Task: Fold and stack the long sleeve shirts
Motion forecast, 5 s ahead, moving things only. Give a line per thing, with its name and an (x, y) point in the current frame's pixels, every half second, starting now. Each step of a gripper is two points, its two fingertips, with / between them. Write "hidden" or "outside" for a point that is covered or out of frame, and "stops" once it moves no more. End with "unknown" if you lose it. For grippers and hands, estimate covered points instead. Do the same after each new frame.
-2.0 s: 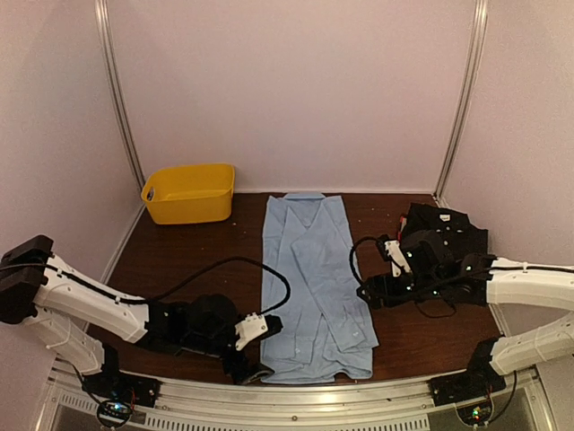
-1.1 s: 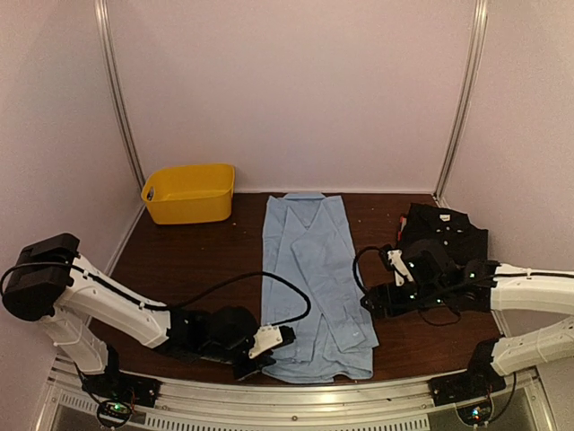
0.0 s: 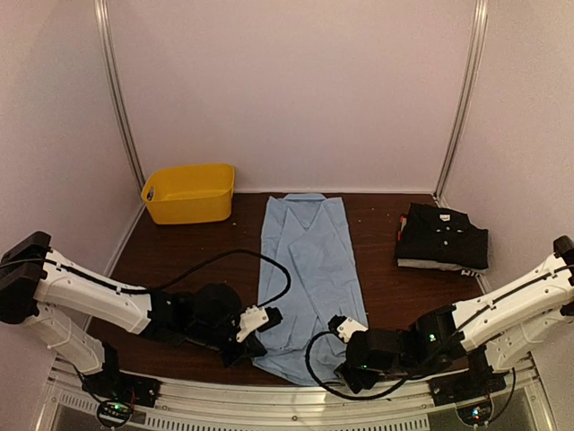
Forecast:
light blue long sleeve shirt: (313, 294) (312, 295) (309, 299) (306, 305) (306, 281) (306, 269) stops
robot's left gripper: (264, 353)/(264, 353) (263, 355)/(263, 355) (263, 359)/(263, 360) (257, 375)/(257, 376) (260, 299)/(261, 299) (263, 276)/(263, 277) (260, 276)/(264, 276) (244, 255)/(262, 257) (224, 242)/(248, 243) (223, 248)/(247, 249) (222, 251)/(246, 252)
robot's right gripper: (336, 374)/(360, 350) (345, 377)/(362, 357) (352, 371)/(352, 371) (349, 390)/(349, 390) (354, 307)/(354, 307) (346, 275)/(346, 275) (342, 274)/(348, 272) (350, 256)/(373, 252) (352, 290)/(373, 290) (339, 292)/(356, 295) (334, 277)/(342, 278)

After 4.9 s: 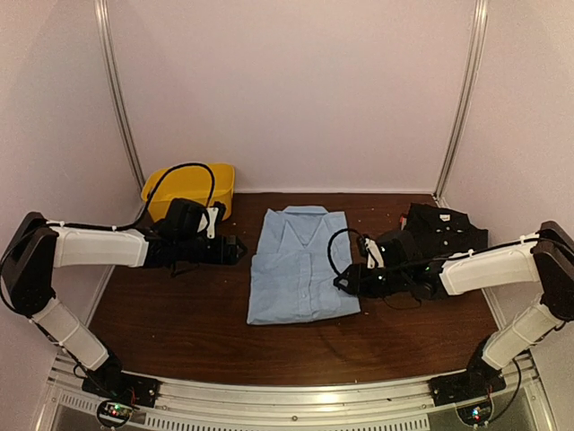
light blue long sleeve shirt: (304, 268) (306, 267) (309, 268) (309, 269) (309, 274) (309, 280) (306, 286) (306, 286) (306, 286) (309, 293) (312, 300)
robot's left gripper: (222, 250)/(246, 251) (222, 259)/(247, 261) (242, 276)/(266, 283) (249, 294)/(274, 305) (247, 306)/(275, 319) (243, 316)/(271, 333) (226, 300)/(258, 320) (209, 274)/(241, 288) (218, 282)/(247, 300) (231, 282)/(255, 305) (258, 323)/(268, 363)
robot's right gripper: (334, 283)/(345, 285) (343, 275)/(351, 276) (352, 293)/(370, 294) (347, 284)/(366, 283) (338, 289)/(358, 287) (342, 309)/(362, 304) (346, 316)/(373, 303) (322, 352)/(343, 326) (325, 355)/(340, 331) (333, 345)/(333, 345) (336, 371)/(337, 371)

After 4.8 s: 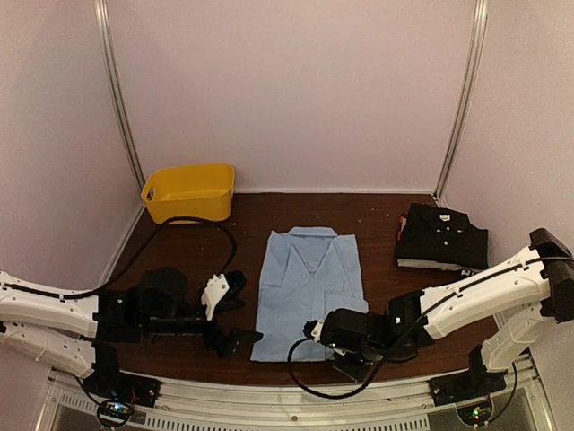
light blue long sleeve shirt: (311, 298) (313, 303) (314, 308) (315, 309) (316, 302) (315, 303) (310, 316) (307, 323) (307, 313) (306, 307) (306, 298)
robot's left gripper: (245, 304)/(261, 336) (266, 335)/(270, 379) (272, 350)/(271, 373) (275, 348)/(275, 349) (276, 324)/(276, 325) (275, 323)/(275, 324) (265, 332)/(266, 332) (261, 337)/(261, 337) (271, 302)/(271, 302) (278, 283)/(278, 283) (281, 269)/(282, 269)
robot's right gripper: (338, 360)/(338, 360) (335, 376)/(335, 376) (336, 376)/(336, 376) (334, 371)/(345, 350) (330, 365)/(351, 331) (335, 364)/(354, 335) (337, 362)/(337, 361) (333, 367)/(333, 366) (344, 321)/(351, 315) (343, 309)/(358, 302) (344, 294)/(348, 293)

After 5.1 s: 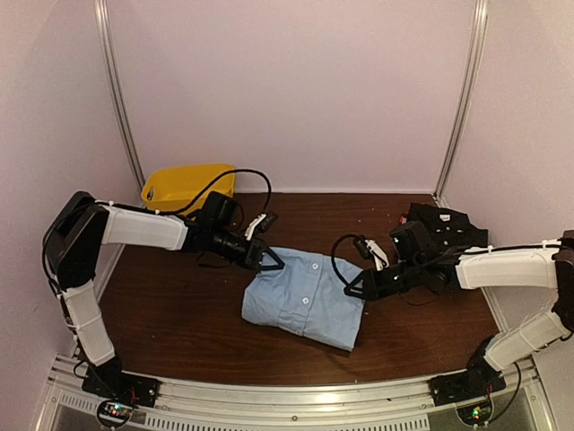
light blue long sleeve shirt: (306, 296) (308, 294) (308, 293) (308, 293) (308, 293) (309, 294) (309, 294) (309, 294) (309, 300) (307, 315) (308, 316)
robot's left gripper: (282, 267)/(282, 267) (285, 264)/(290, 264) (268, 261)/(280, 263) (252, 248)/(266, 252) (282, 295)/(294, 301) (277, 299)/(290, 308) (270, 298)/(284, 309) (273, 302)/(288, 315) (270, 303)/(284, 317) (264, 310)/(277, 324) (263, 309)/(277, 324)
robot's right gripper: (345, 291)/(348, 291) (351, 292)/(358, 292) (362, 284)/(374, 284) (342, 278)/(357, 275) (327, 302)/(341, 298) (332, 303)/(352, 296) (319, 257)/(344, 250) (311, 265)/(329, 262) (315, 279)/(325, 277) (312, 298)/(318, 298) (311, 304)/(313, 304)

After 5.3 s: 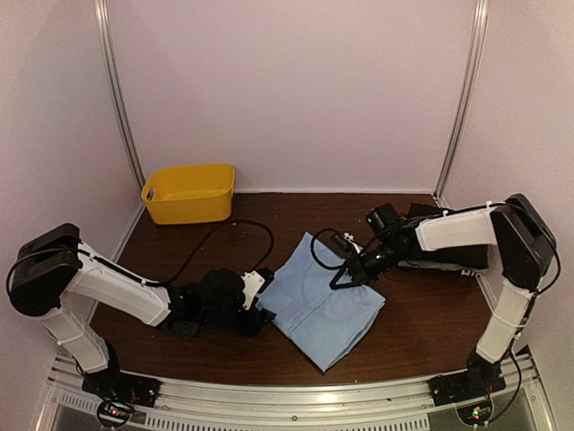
light blue long sleeve shirt: (321, 303) (395, 261) (391, 267) (346, 284) (326, 292) (326, 292) (326, 292) (326, 292) (318, 296) (302, 304) (298, 309)
robot's left gripper: (257, 301)/(274, 316) (242, 279)/(266, 294) (223, 276)/(248, 287) (205, 277)/(230, 285) (197, 277)/(223, 283) (211, 280)/(236, 286) (245, 296)/(266, 300) (259, 301)/(279, 303) (261, 301)/(280, 301) (262, 299)/(282, 299) (265, 278)/(286, 282)
robot's right gripper: (332, 286)/(333, 286) (405, 231)/(408, 231) (382, 251)/(384, 250) (306, 289)/(320, 278) (273, 326)/(297, 308) (301, 286)/(326, 274) (354, 284)/(379, 279) (345, 279)/(368, 275) (334, 286)/(354, 282) (316, 312)/(338, 306) (300, 335)/(326, 327)

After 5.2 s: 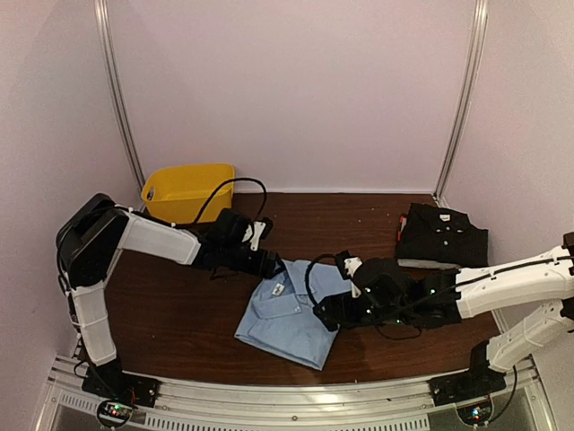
light blue long sleeve shirt: (297, 311) (297, 311) (297, 311) (303, 318) (294, 329) stops
stack of folded dark shirts: (441, 239) (441, 239) (441, 239) (441, 239) (441, 239) (441, 239) (441, 239) (426, 236) (383, 244) stops
robot's left gripper: (264, 263)/(285, 268) (256, 262)/(276, 269) (249, 294)/(271, 302) (237, 300)/(260, 307) (234, 286)/(259, 292) (225, 277)/(254, 284) (225, 276)/(254, 285) (222, 277)/(252, 286) (215, 284)/(246, 292) (212, 319)/(239, 321) (225, 328)/(244, 326)
robot's right gripper: (314, 310)/(343, 303) (321, 259)/(350, 251) (319, 274)/(340, 268) (344, 292)/(349, 292) (330, 341)/(347, 340) (405, 207)/(435, 218) (444, 238)/(469, 246) (419, 240)/(441, 243) (379, 242)/(403, 240) (336, 277)/(365, 272) (331, 324)/(357, 324)

